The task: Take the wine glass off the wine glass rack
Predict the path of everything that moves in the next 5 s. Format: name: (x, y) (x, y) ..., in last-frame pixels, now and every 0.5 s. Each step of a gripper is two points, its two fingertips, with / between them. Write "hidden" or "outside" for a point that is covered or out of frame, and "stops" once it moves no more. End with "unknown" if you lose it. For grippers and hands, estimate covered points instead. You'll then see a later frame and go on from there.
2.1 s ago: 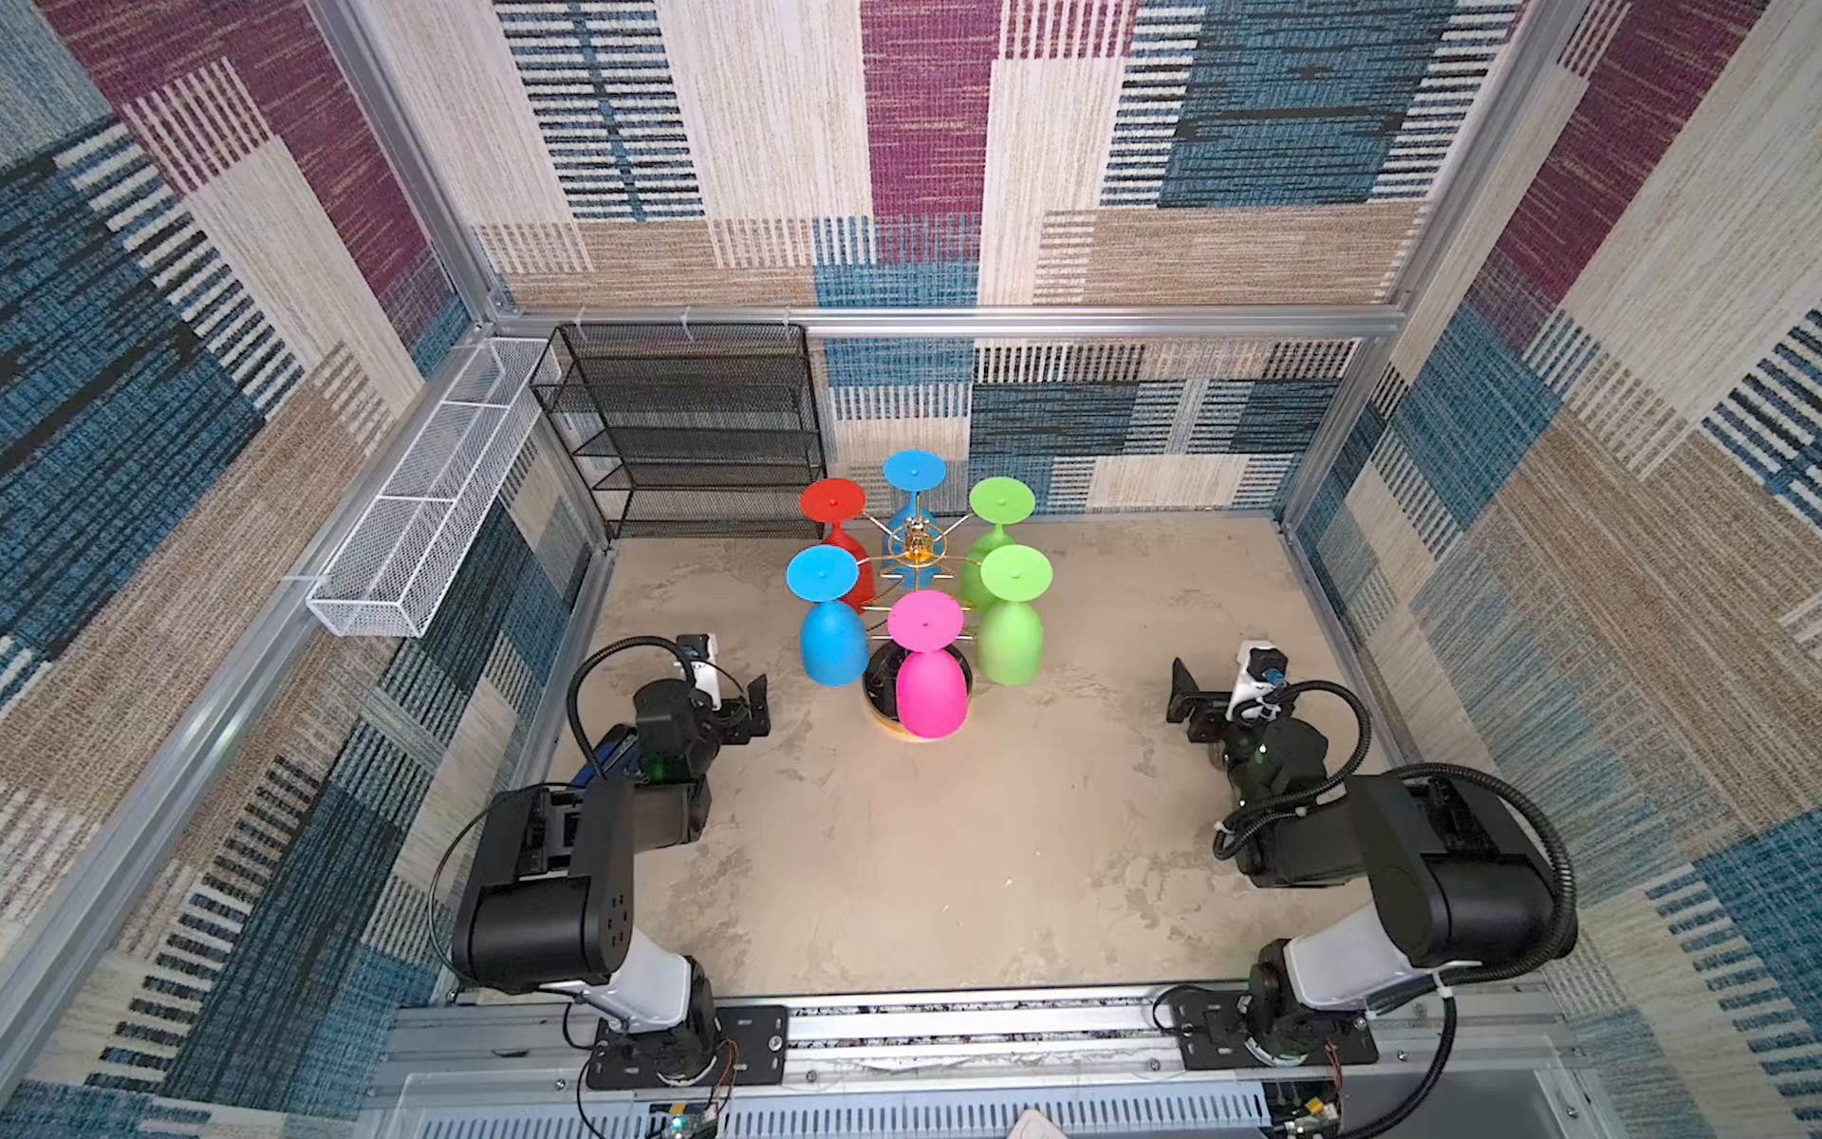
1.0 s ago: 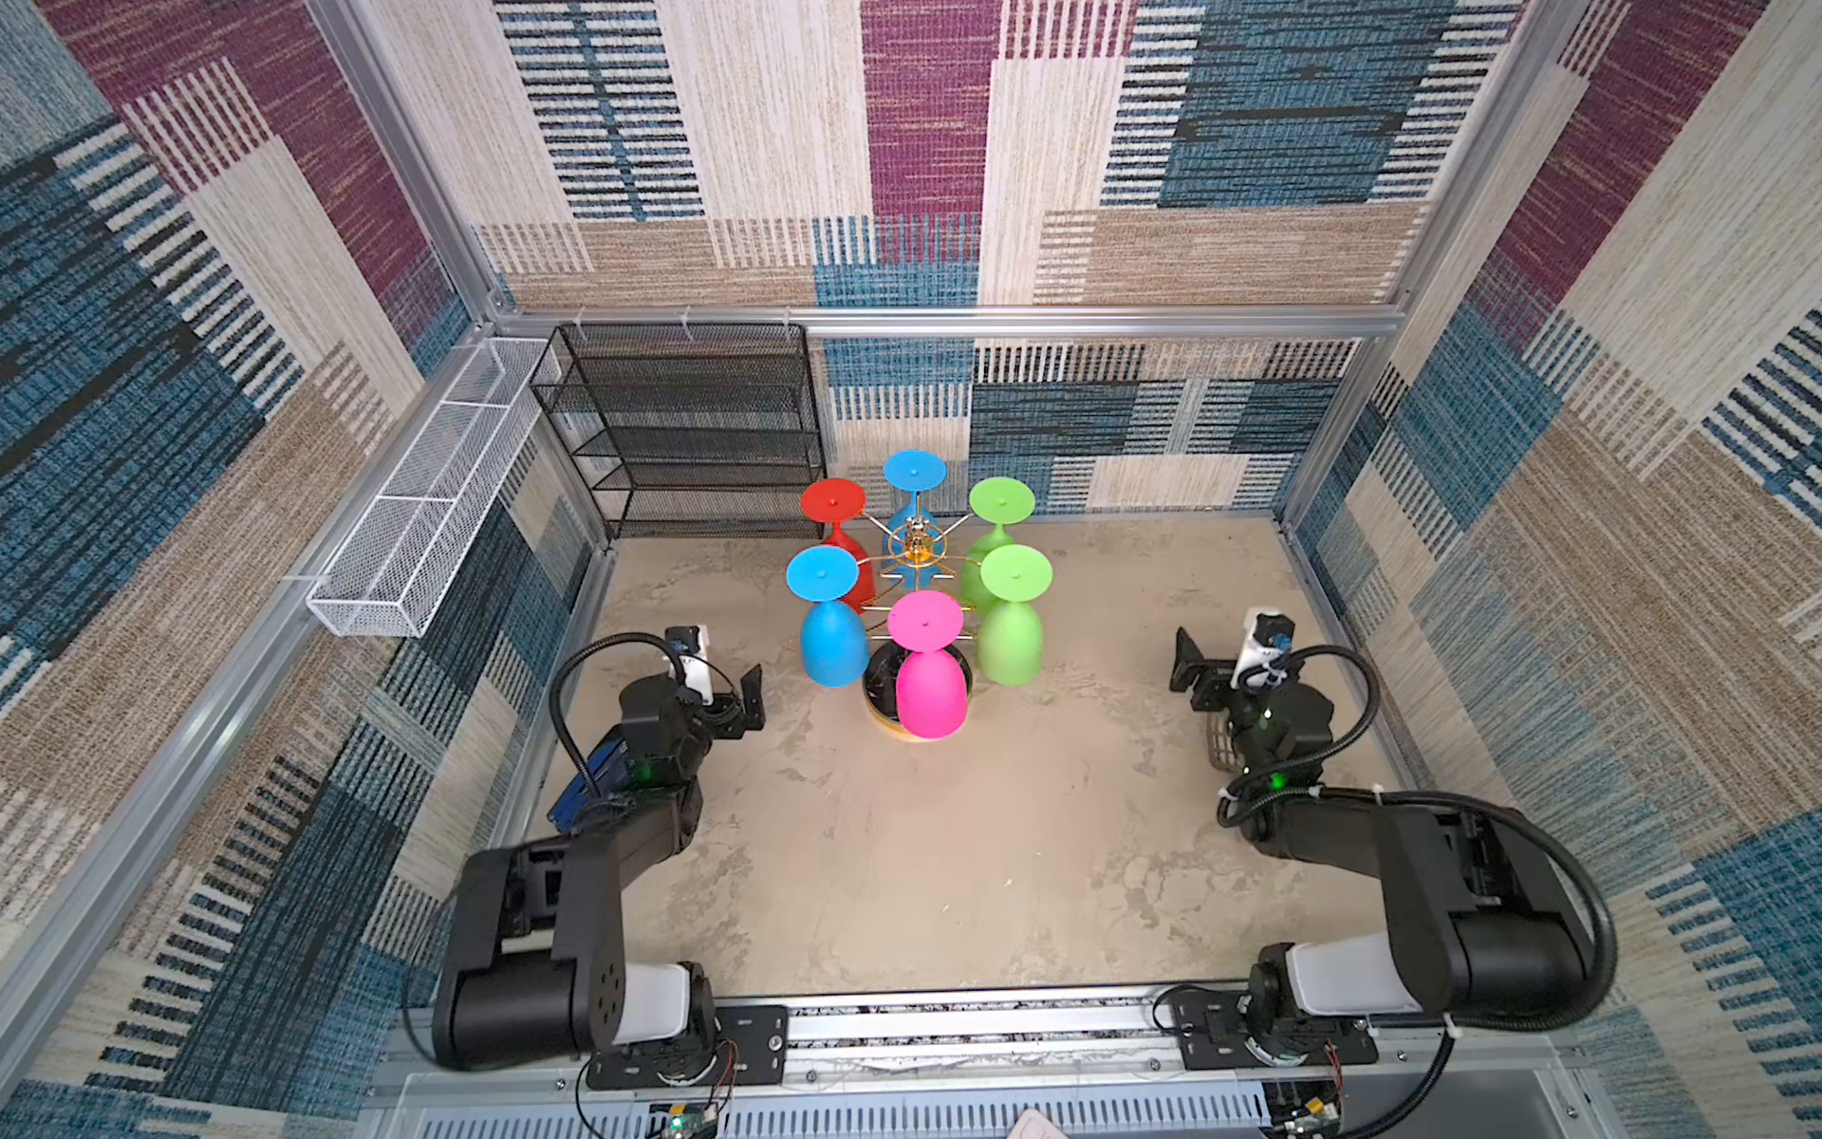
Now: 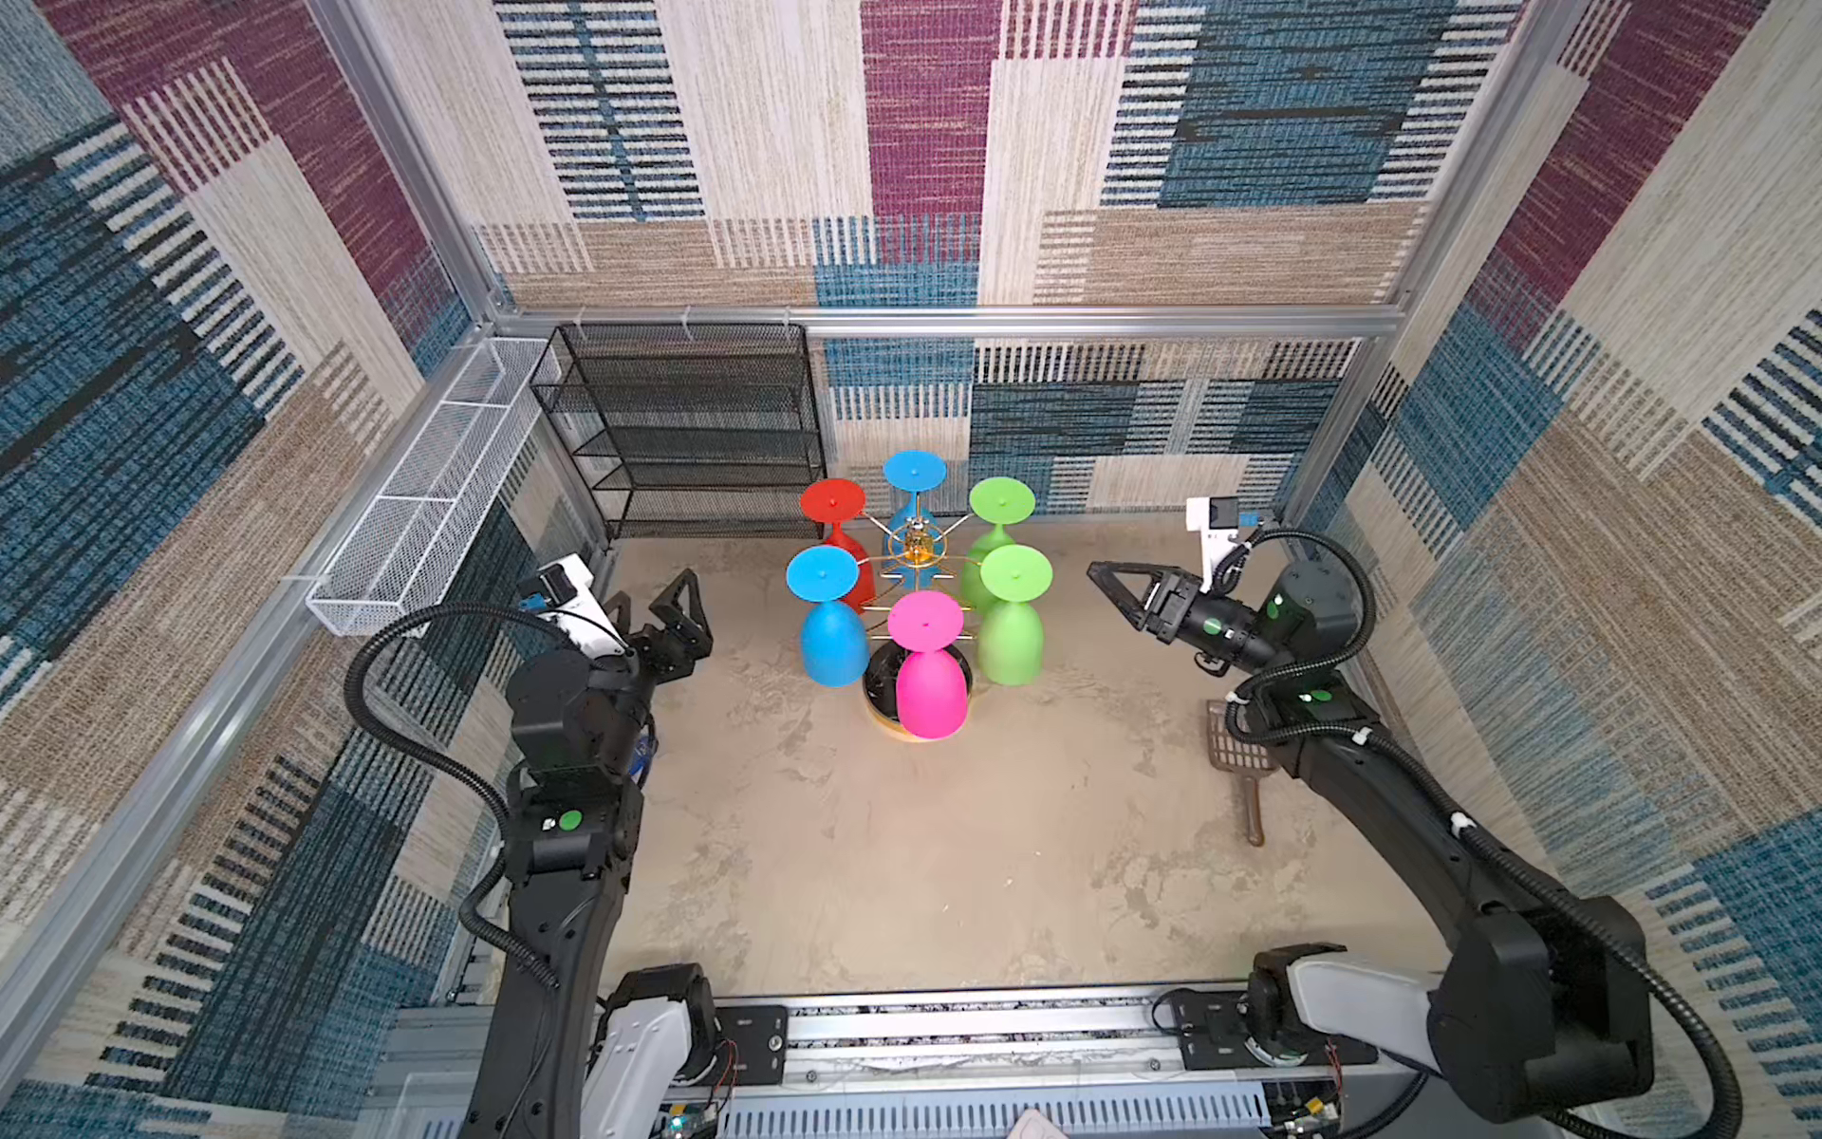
green wine glass: (1011, 615) (1011, 615) (1002, 615) (1009, 601) (1011, 590) (1009, 583) (997, 579) (994, 573) stops
green wine glass: (994, 544) (994, 544) (994, 544) (992, 539) (991, 535) (991, 535) (983, 528) (967, 517) stops
robot's left gripper: (628, 596)/(691, 575) (654, 617)/(717, 602) (653, 626)/(716, 609) (652, 627)/(712, 608) (646, 628)/(707, 609) stops
robot's right gripper: (1092, 567)/(1103, 568) (1044, 567)/(1049, 572) (1037, 566)/(1039, 569) (1038, 563)/(1039, 564) (1037, 554)/(1037, 555) (1039, 540)/(1039, 542) (1025, 534)/(1025, 536) (1017, 529)/(1018, 530) stops

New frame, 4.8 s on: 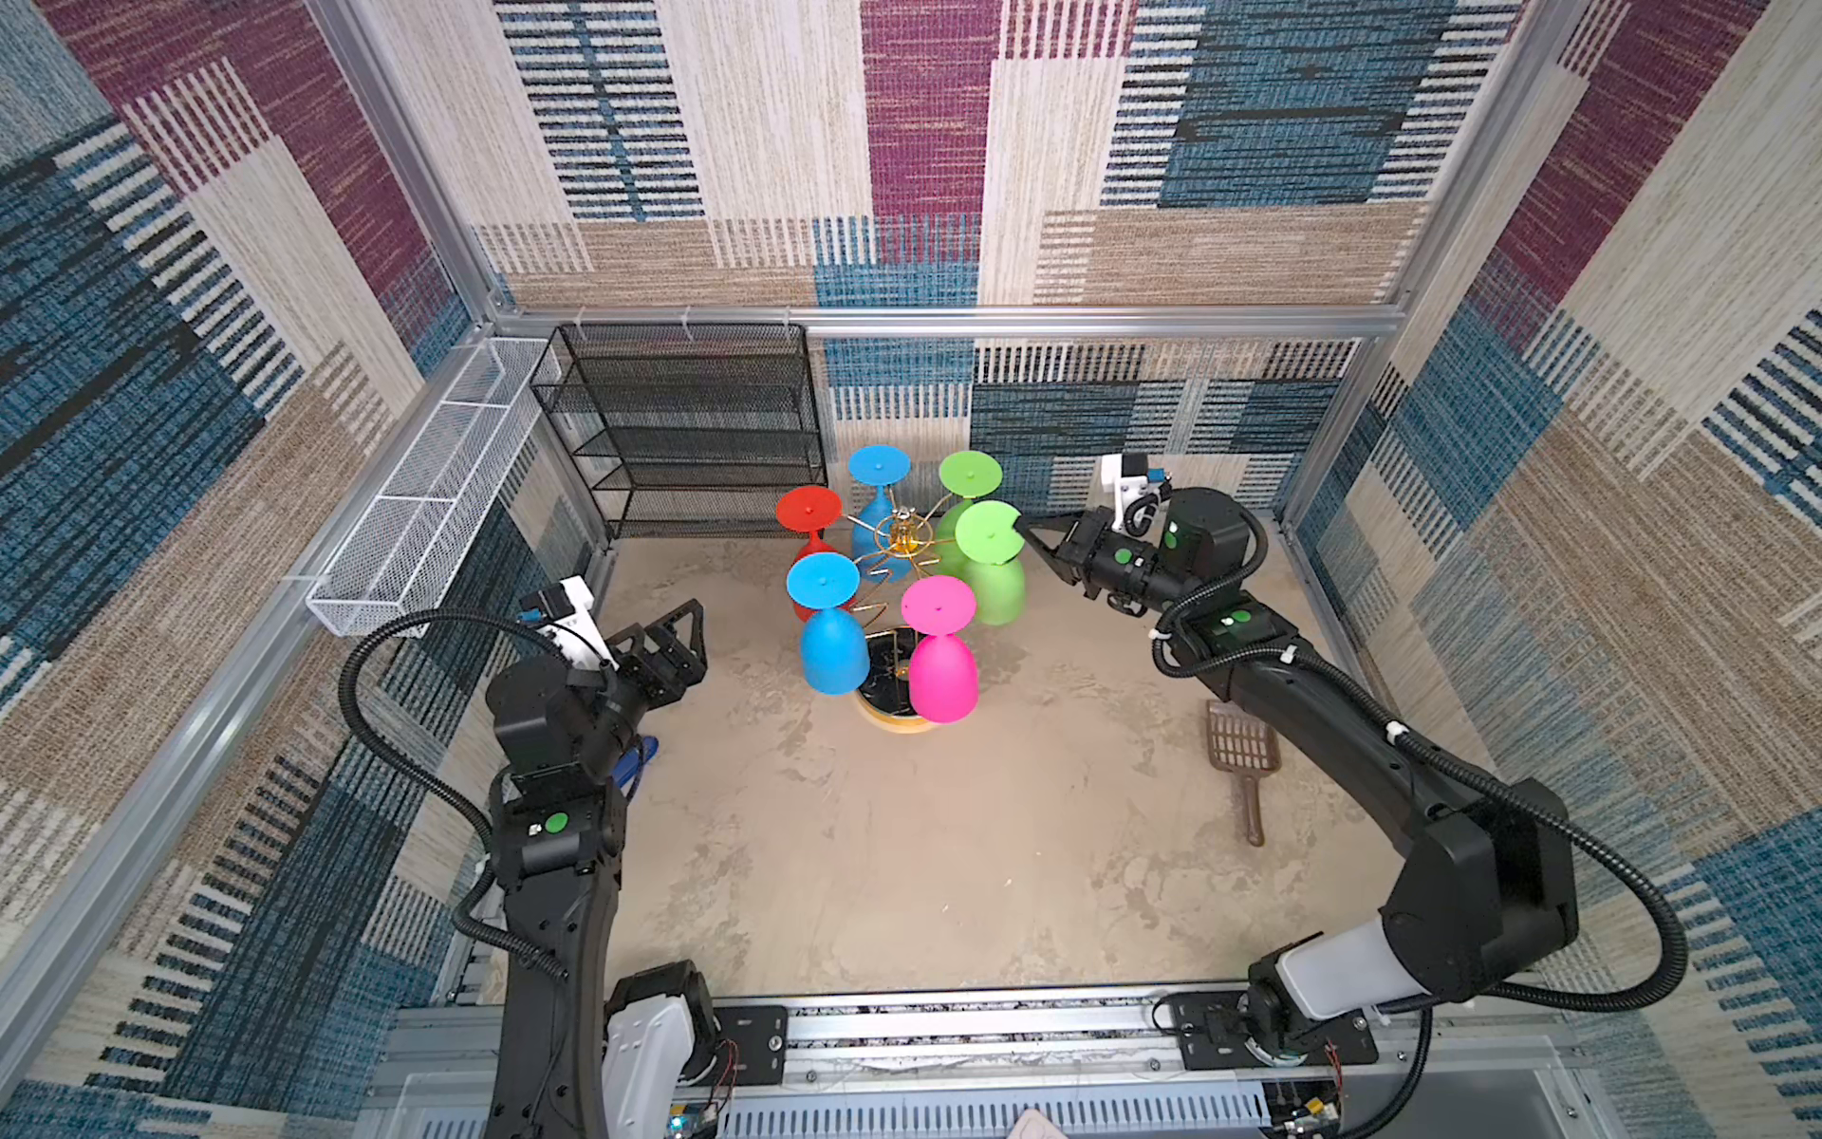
robot's right gripper: (1017, 522)/(1018, 524) (1003, 518)/(1005, 520) (997, 520)/(998, 521) (996, 524)/(997, 525) (999, 533)/(1000, 535) (995, 531)/(996, 533) (991, 524)/(992, 526) (983, 519)/(984, 520) (976, 530)/(977, 532) (993, 544)/(993, 546) (1024, 558)/(1025, 560)

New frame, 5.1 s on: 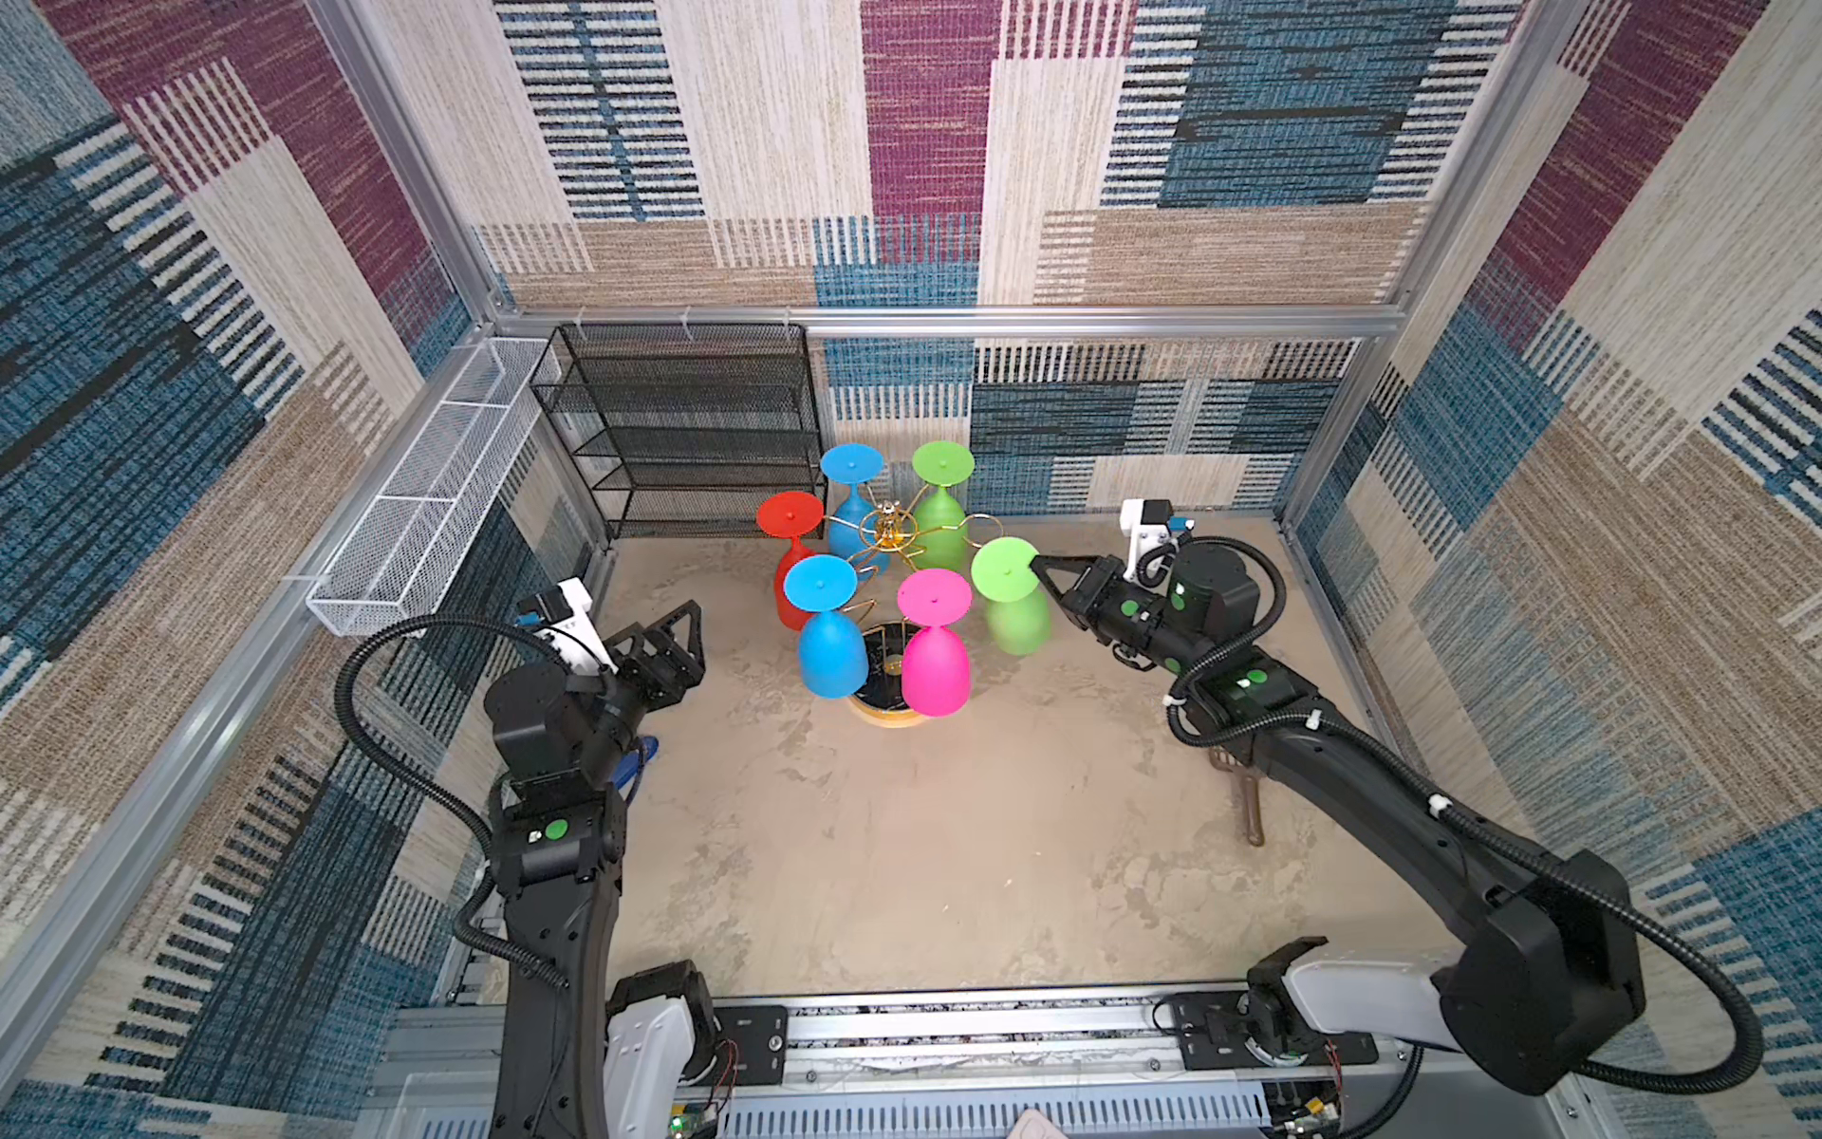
green wine glass: (1011, 595) (1104, 567) (1056, 507) (987, 531) (964, 538) (962, 538) (965, 533) (960, 537) (959, 538) (964, 536) (983, 512)
robot's left gripper: (640, 627)/(693, 606) (725, 570)/(761, 575) (866, 558)/(884, 579) (920, 541)/(933, 561) (951, 547)/(959, 560) (963, 545)/(963, 546) (965, 525)/(966, 525) (959, 525)/(959, 525) stops
robot's right gripper: (1033, 562)/(1034, 564) (1120, 552)/(1122, 553) (1072, 512)/(1074, 511) (1011, 542)/(1012, 540) (988, 550)/(989, 547) (988, 537)/(990, 534) (1029, 584)/(1086, 526) (973, 585)/(1032, 520) (940, 559)/(998, 491) (925, 549)/(979, 484) (938, 538)/(979, 492)

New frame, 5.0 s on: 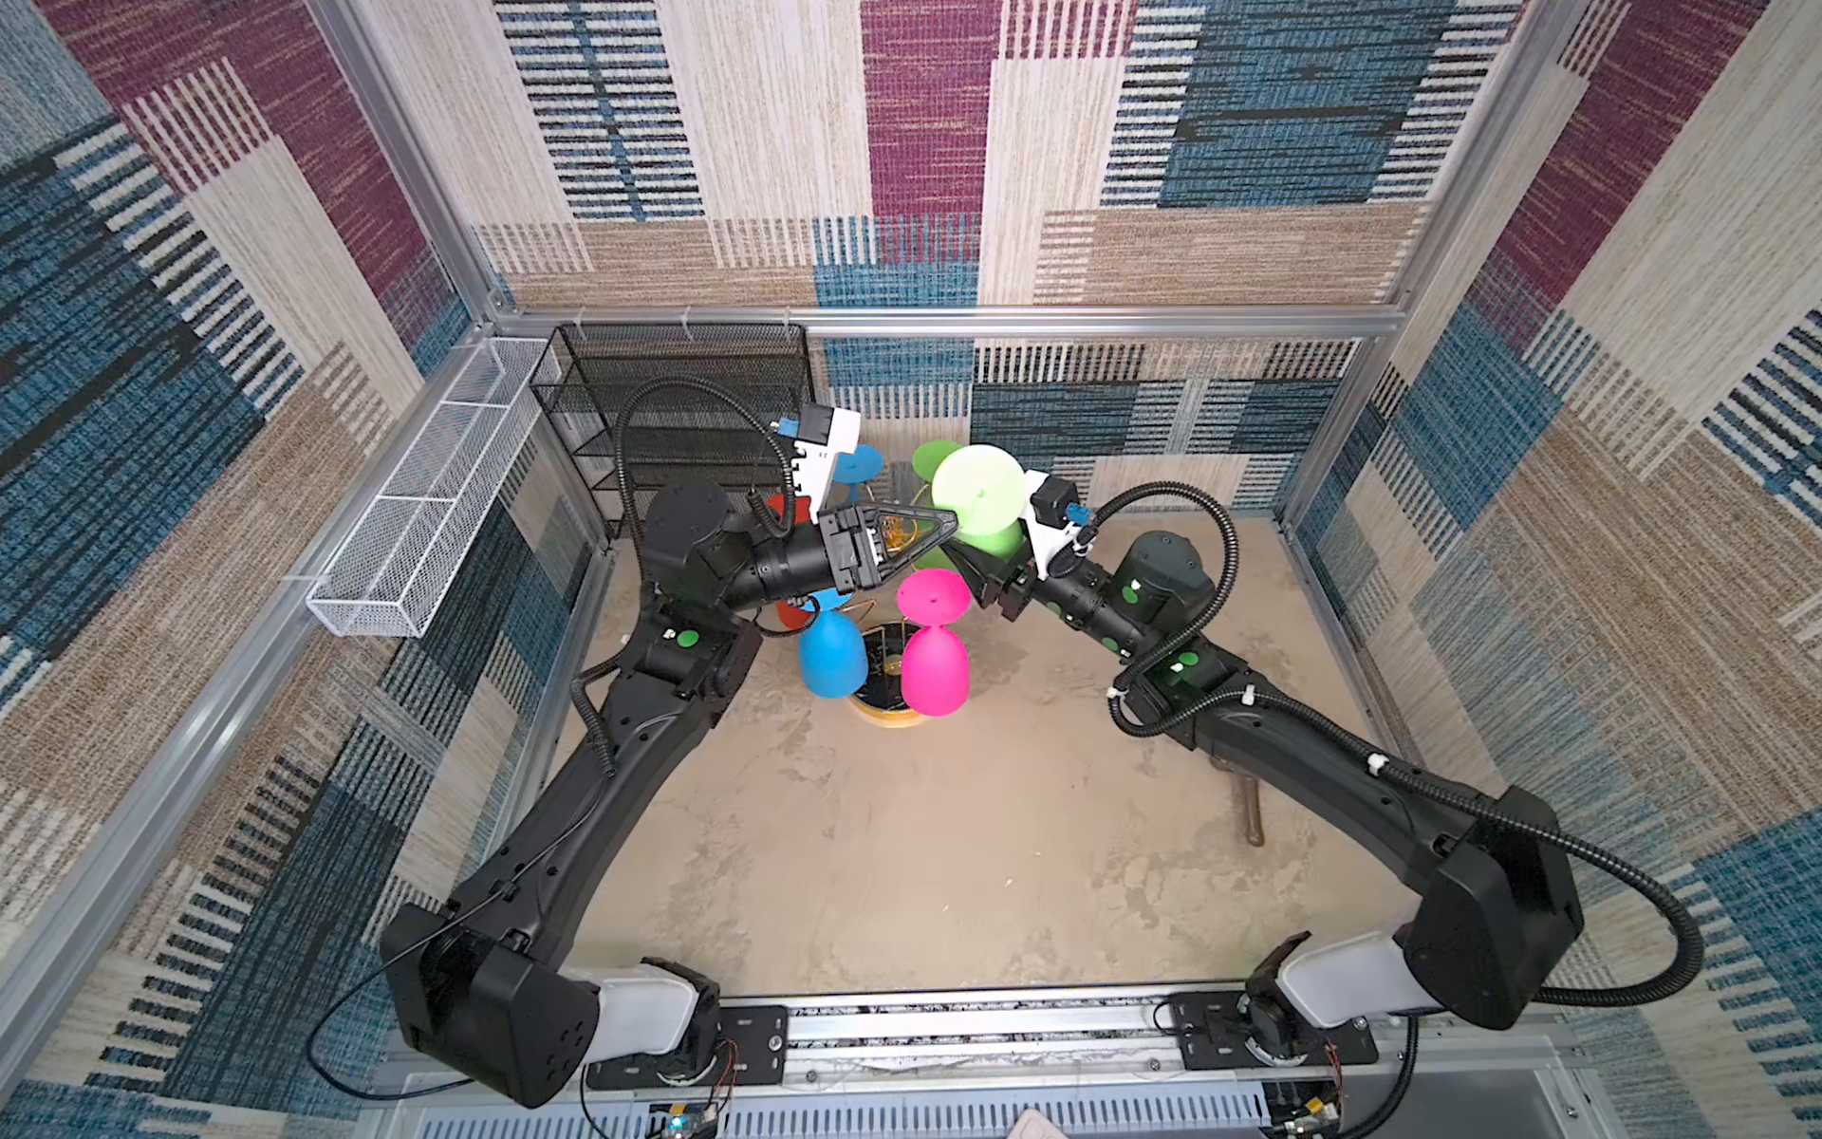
green wine glass: (985, 510) (1019, 501) (1016, 552) (1008, 563) (999, 574) (994, 573) (990, 546) (962, 539) (962, 547) (962, 547) (1065, 484)
robot's left gripper: (949, 519)/(954, 520) (884, 521)/(914, 538) (894, 503)/(930, 545) (935, 509)/(958, 555) (952, 520)/(963, 547) (950, 524)/(952, 529) (903, 502)/(905, 504) (869, 527)/(871, 529) (876, 537)/(878, 538) (879, 538)/(881, 539) (836, 529)/(881, 547)
robot's right gripper: (939, 537)/(980, 492) (981, 541)/(1025, 504) (989, 593)/(1032, 560) (977, 615)/(1016, 582) (968, 626)/(1004, 592) (967, 626)/(1003, 594) (993, 594)/(1046, 546) (1079, 557)/(1119, 534) (1044, 551)/(1074, 539) (1022, 542)/(1024, 541) (1121, 487)/(1124, 486)

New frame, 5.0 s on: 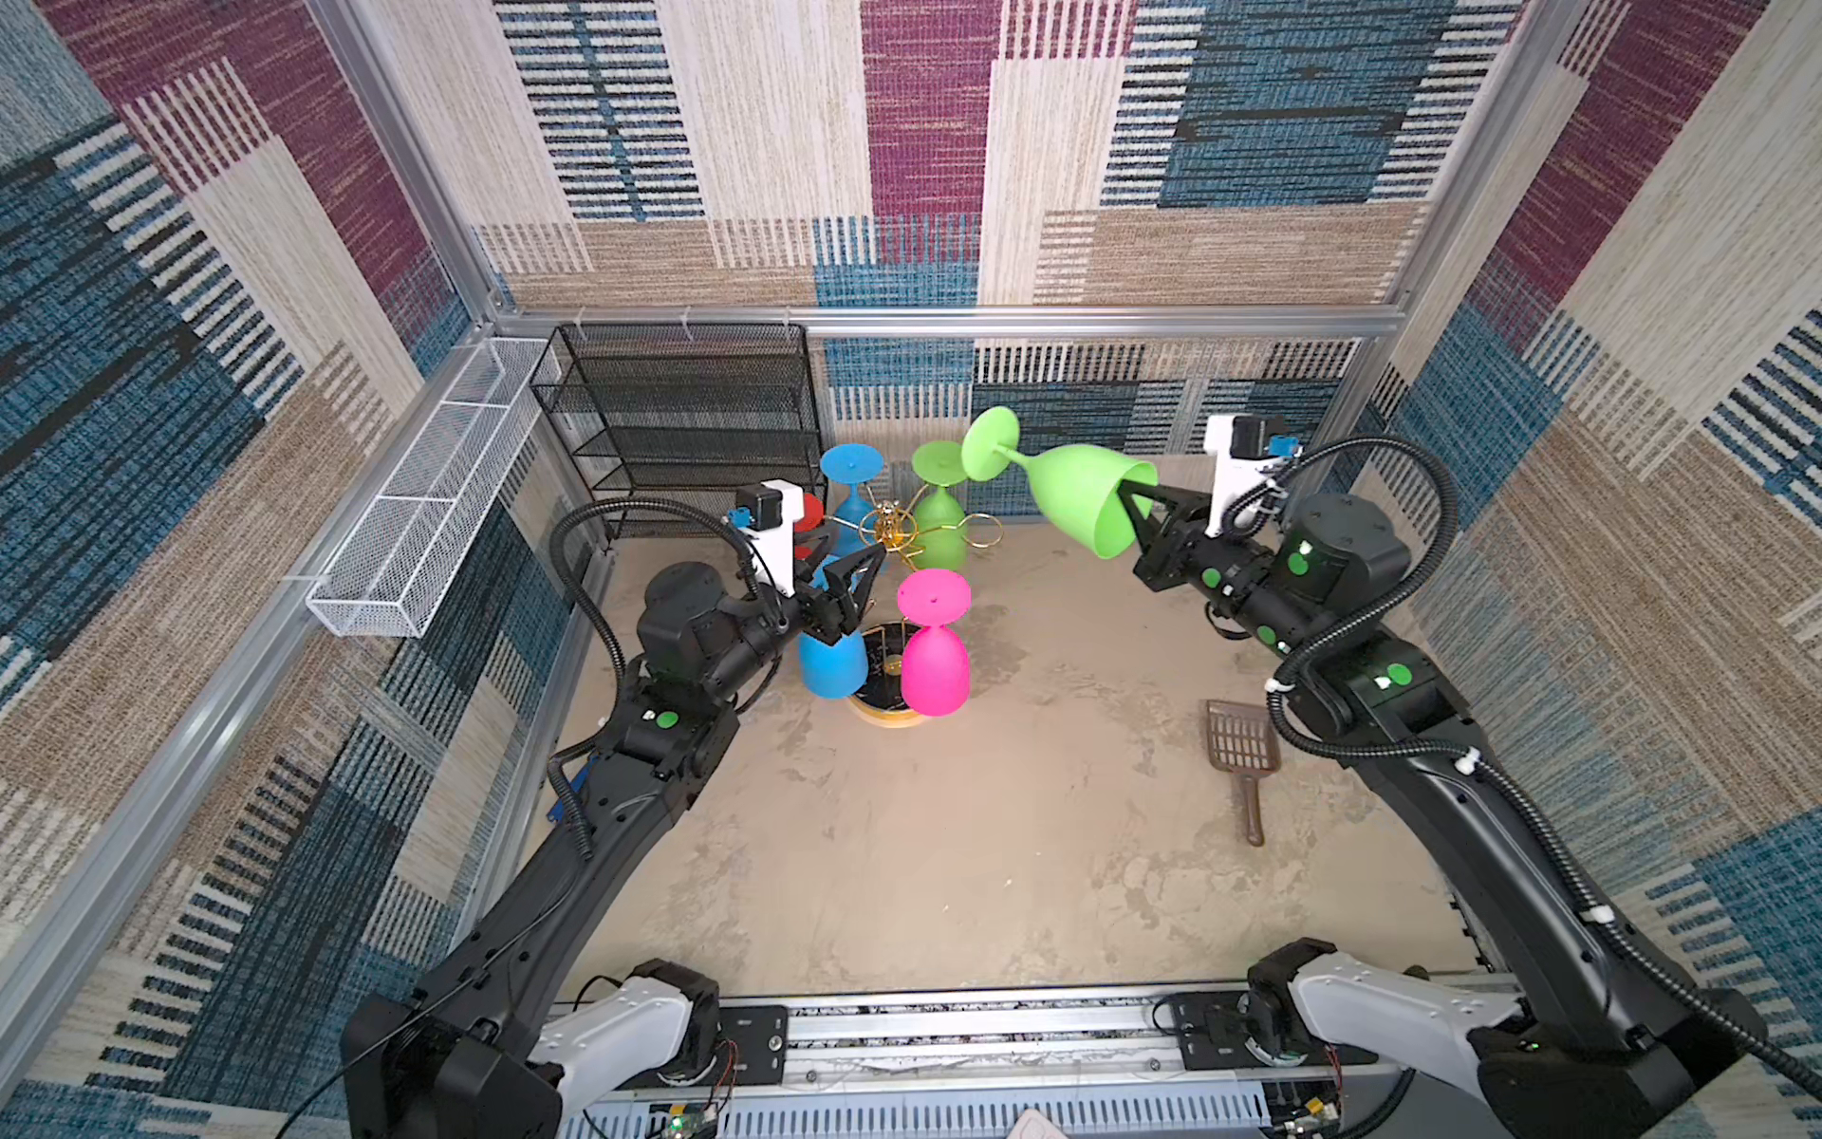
green wine glass: (1065, 484) (1126, 497) (1076, 508) (1050, 512) (1042, 543) (1041, 562) stops
robot's left gripper: (836, 529)/(881, 547) (719, 563)/(788, 572) (682, 594)/(748, 591) (672, 605)/(739, 601) stops
robot's right gripper: (1121, 487)/(1124, 486) (1168, 498)/(1171, 498) (1111, 495)/(1115, 494) (1081, 505)/(1084, 505) (1073, 527)/(1075, 526) (1065, 545)/(1075, 542) (1054, 523)/(1081, 517) (1073, 517)/(1104, 516) (1009, 576)/(1027, 576) (966, 581)/(980, 583) (953, 590)/(962, 592)

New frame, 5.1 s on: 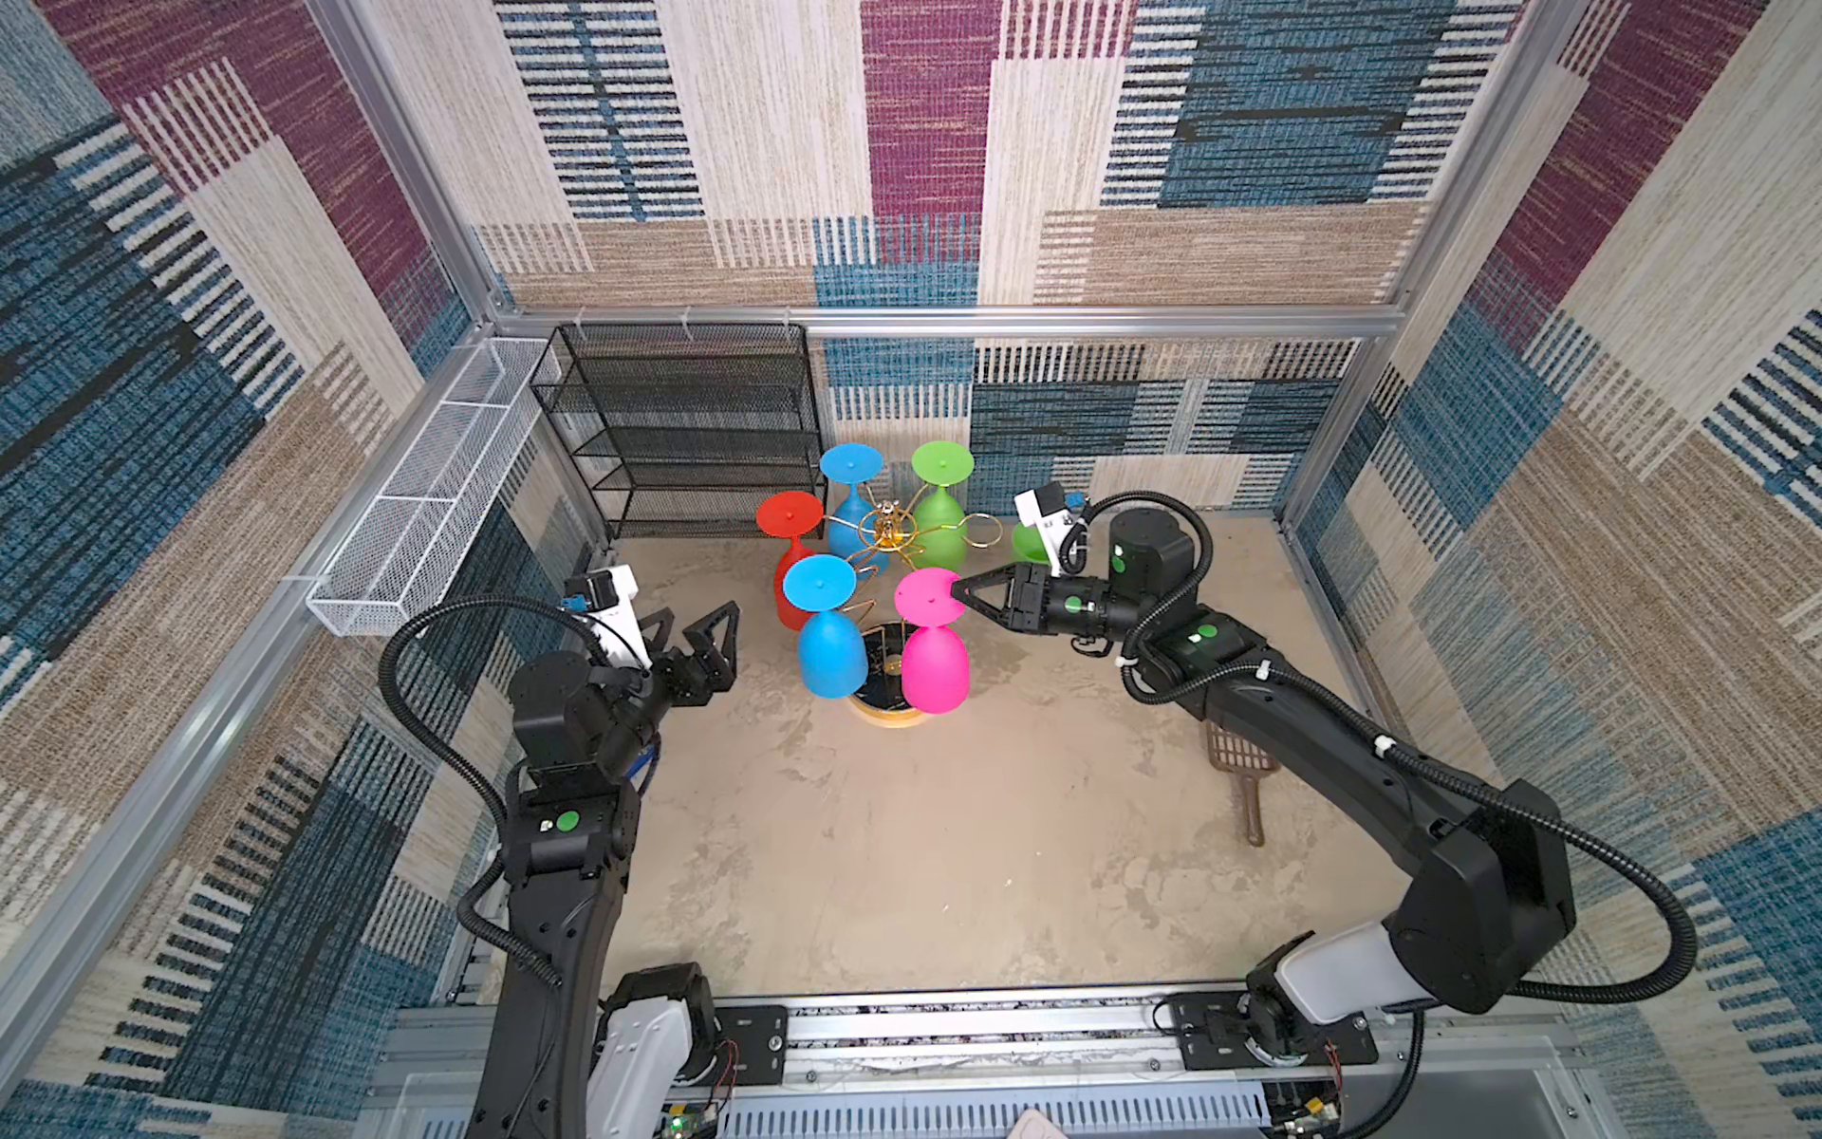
pink wine glass: (934, 641) (928, 617) (928, 610) (927, 599) (919, 592) (908, 584) (899, 585) (901, 607) (945, 625) (1007, 591) (1025, 530)
robot's left gripper: (670, 613)/(733, 607) (670, 613)/(732, 607) (670, 612)/(732, 607) (669, 612)/(732, 607) (668, 612)/(732, 607) (668, 612)/(731, 607) (668, 612)/(731, 607) (669, 613)/(732, 608) (670, 614)/(730, 608) (715, 560)/(751, 568) (861, 544)/(871, 554)
robot's right gripper: (952, 589)/(959, 591) (953, 588)/(954, 588) (955, 582)/(955, 583) (957, 570)/(958, 570) (948, 560)/(949, 560) (939, 551)/(939, 551) (926, 551)/(926, 552) (922, 577)/(923, 578) (968, 613)/(969, 613) (1036, 579)/(1038, 579) (1041, 518)/(1043, 517)

